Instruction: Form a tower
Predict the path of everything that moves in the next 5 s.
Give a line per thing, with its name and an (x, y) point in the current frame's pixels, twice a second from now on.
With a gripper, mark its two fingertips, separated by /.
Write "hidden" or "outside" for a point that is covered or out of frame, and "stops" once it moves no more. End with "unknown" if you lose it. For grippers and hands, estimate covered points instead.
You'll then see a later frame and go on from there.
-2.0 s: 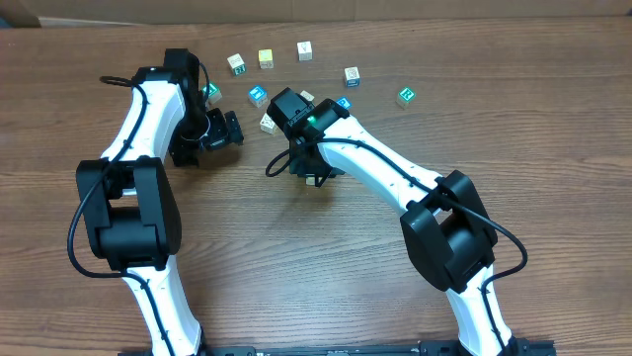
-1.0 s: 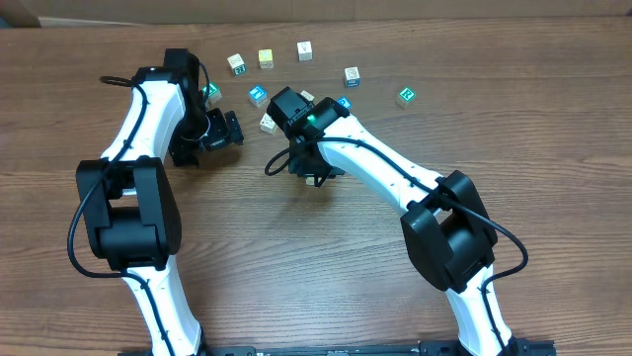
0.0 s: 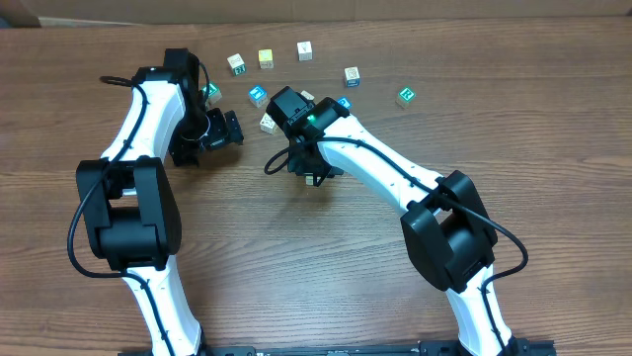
robot's right gripper: (311, 168)/(322, 168) (311, 168)/(322, 168) (310, 167)/(321, 168) (310, 167)/(321, 168) (310, 168)/(322, 168) (303, 168)/(326, 169) (293, 162)/(332, 163) (288, 123)/(339, 123) (387, 103)/(408, 108) (417, 108)/(417, 108) (418, 120)/(418, 120)

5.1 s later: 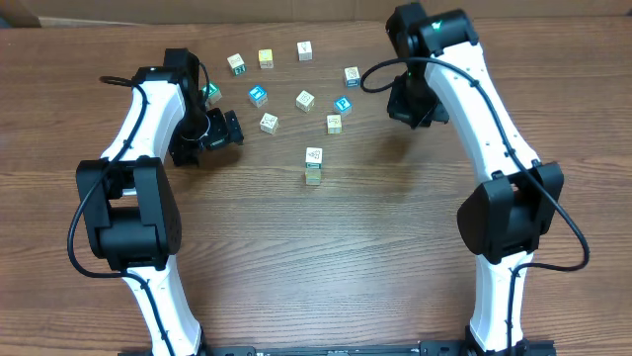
robot's left gripper: (199, 162)/(239, 143) (199, 162)/(239, 143) (199, 162)/(239, 143) (199, 162)/(239, 143) (199, 160)/(238, 141) (176, 124)/(222, 102) (184, 147)/(228, 129) (189, 160)/(230, 146) (183, 196)/(224, 182) (182, 222)/(223, 207) (181, 238)/(224, 224)
robot's right gripper: (416, 127)/(416, 127) (413, 162)/(413, 162) (425, 146)/(463, 158) (418, 121)/(458, 137) (416, 112)/(456, 129) stops

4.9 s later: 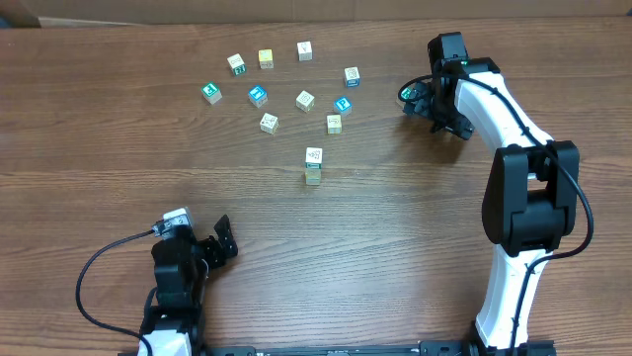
robot's left gripper: (182, 235)/(224, 221) (167, 224)/(214, 214) (158, 212)/(210, 206) stops
robot's right gripper: (416, 111)/(456, 128) (416, 111)/(456, 129) (416, 111)/(456, 129) (416, 111)/(456, 129) (416, 111)/(456, 129) (417, 111)/(456, 128) (447, 46)/(493, 72) (436, 108)/(486, 117) (420, 168)/(467, 162) (410, 207)/(454, 196) (412, 220)/(456, 207)

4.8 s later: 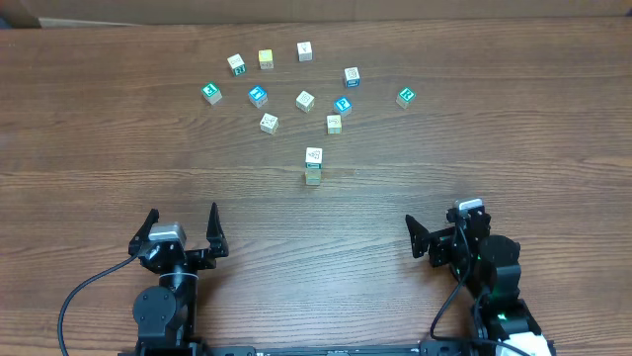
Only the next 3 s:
robot's right gripper: (411, 218)/(454, 205) (415, 221)/(460, 209) (426, 209)/(476, 194) stops

